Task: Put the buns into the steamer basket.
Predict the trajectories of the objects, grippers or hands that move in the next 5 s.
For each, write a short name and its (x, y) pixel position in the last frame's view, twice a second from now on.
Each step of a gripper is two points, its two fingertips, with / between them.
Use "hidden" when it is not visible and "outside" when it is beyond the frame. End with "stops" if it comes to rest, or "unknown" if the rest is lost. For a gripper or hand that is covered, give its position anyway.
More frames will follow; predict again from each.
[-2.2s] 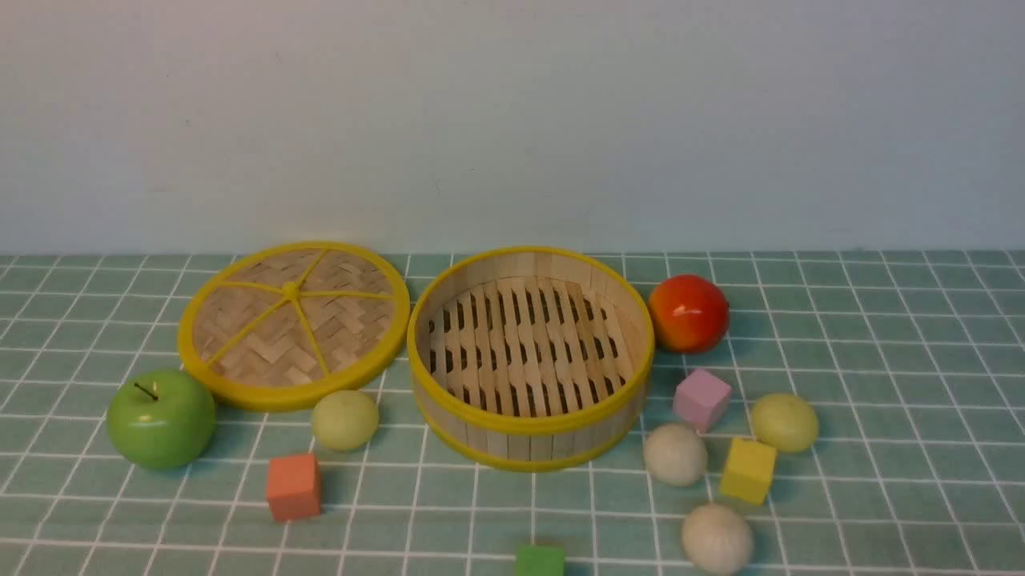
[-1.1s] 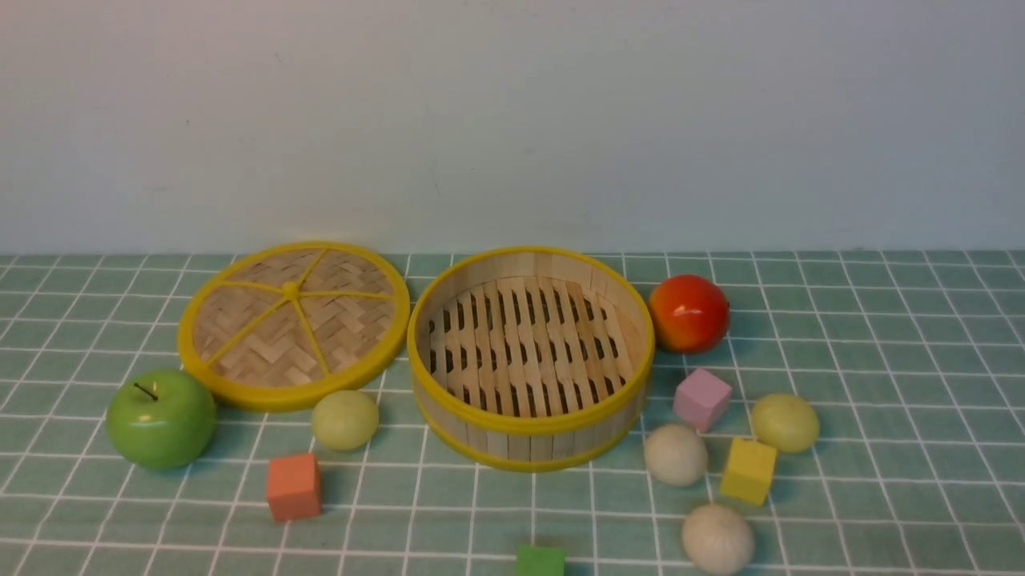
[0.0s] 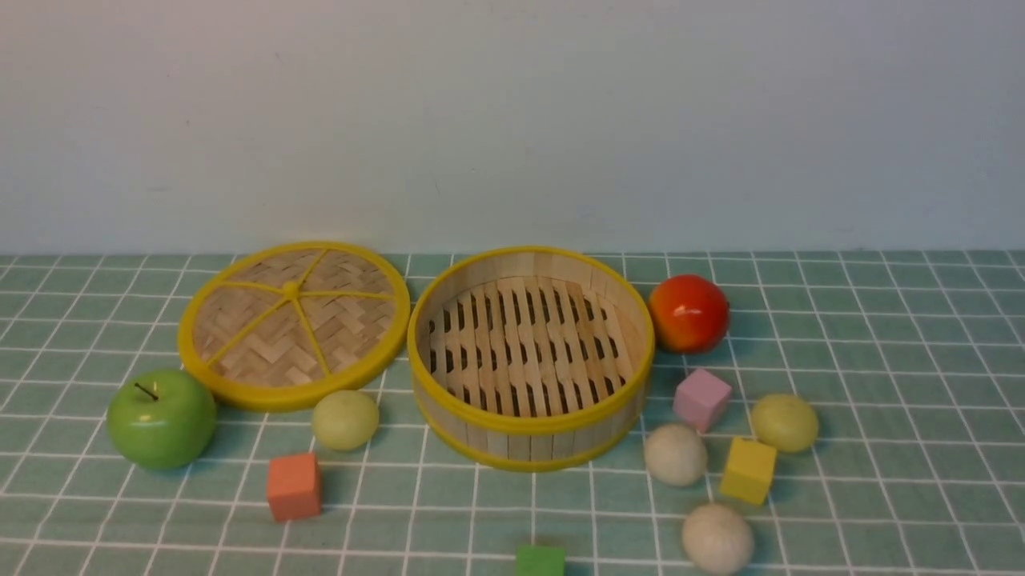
yellow-green bun: (785, 422) (785, 422) (785, 422) (785, 422) (785, 422) (785, 422) (785, 422) (784, 425) (760, 378) (695, 309) (622, 325)
robot's right gripper: outside outside (887, 482)/(919, 487) (791, 423)/(819, 421) (766, 355)/(797, 355) (755, 369)/(784, 365) (770, 404)/(799, 400) (771, 412)/(800, 407) (782, 418)/(784, 417) (620, 264)/(622, 263) (581, 322)/(603, 318)

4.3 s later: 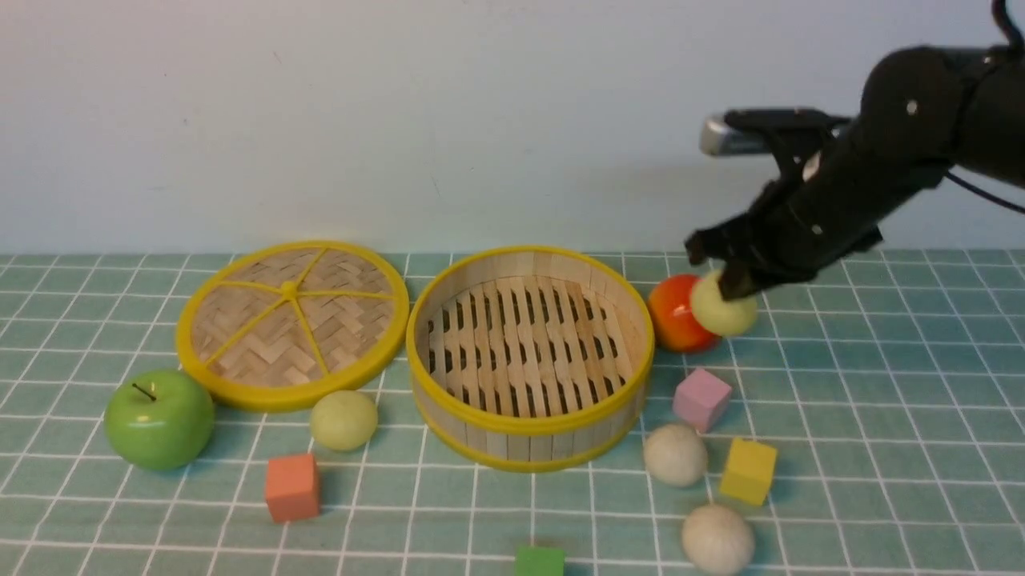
yellow-green bun: (724, 302) (651, 318) (578, 334) (578, 334) (578, 334) (578, 334) hidden hidden (578, 334) stops
white bun: (676, 454) (676, 454) (676, 454) (676, 455) (676, 456) (653, 438) (544, 389) (519, 387) stops
white bun: (717, 538) (717, 538) (717, 538) (717, 538) (717, 538) (717, 538) (717, 538) (717, 538) (717, 538) (717, 539) (653, 441)
robot's right gripper: (729, 297)/(731, 296) (586, 329)/(592, 328) (628, 329)/(666, 321) (677, 433)/(706, 429) (657, 453)/(683, 450) (668, 413)/(672, 413) (529, 354)/(532, 353) (525, 378)/(556, 372) (696, 494)/(737, 482) (699, 522)/(735, 512) (715, 527)/(718, 526)

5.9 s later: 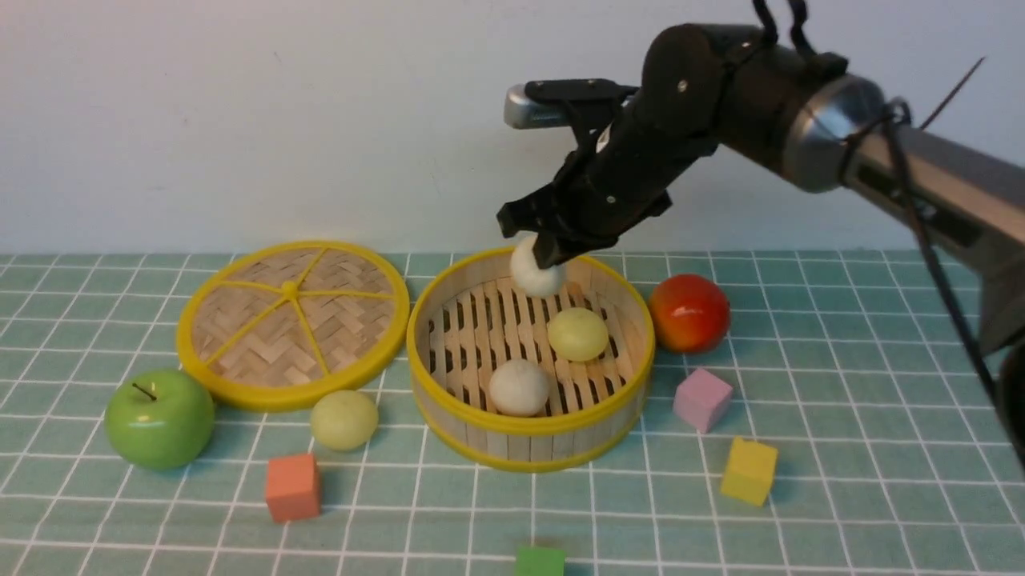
white bun: (538, 266) (513, 291) stops
robot's right gripper: (542, 252)/(545, 252) (513, 287)/(530, 285) (652, 98)/(678, 91) (944, 199)/(944, 199) (1022, 460)/(1023, 460) outside outside outside stops

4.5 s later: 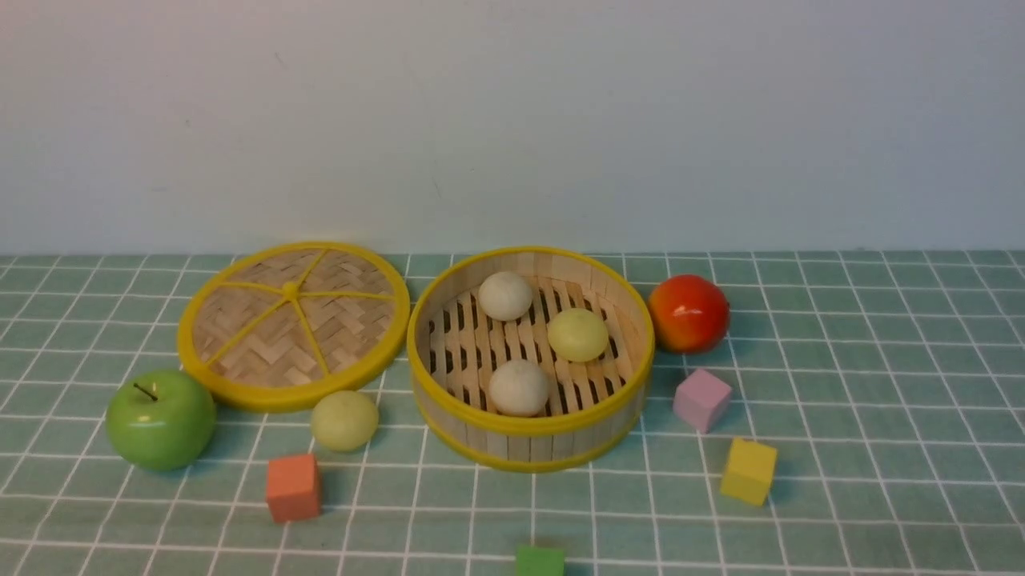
yellow-green bun: (344, 419) (344, 419) (344, 419) (344, 419) (344, 419) (345, 421) (345, 412) (455, 321) (472, 339) stops
robot's left gripper: outside outside outside (184, 358)/(219, 349) (287, 378)/(318, 379) (337, 395)/(366, 397) (348, 404)/(357, 405) (448, 258)/(448, 258) (467, 338)/(476, 338) (369, 213)/(453, 214) outside/(10, 251)

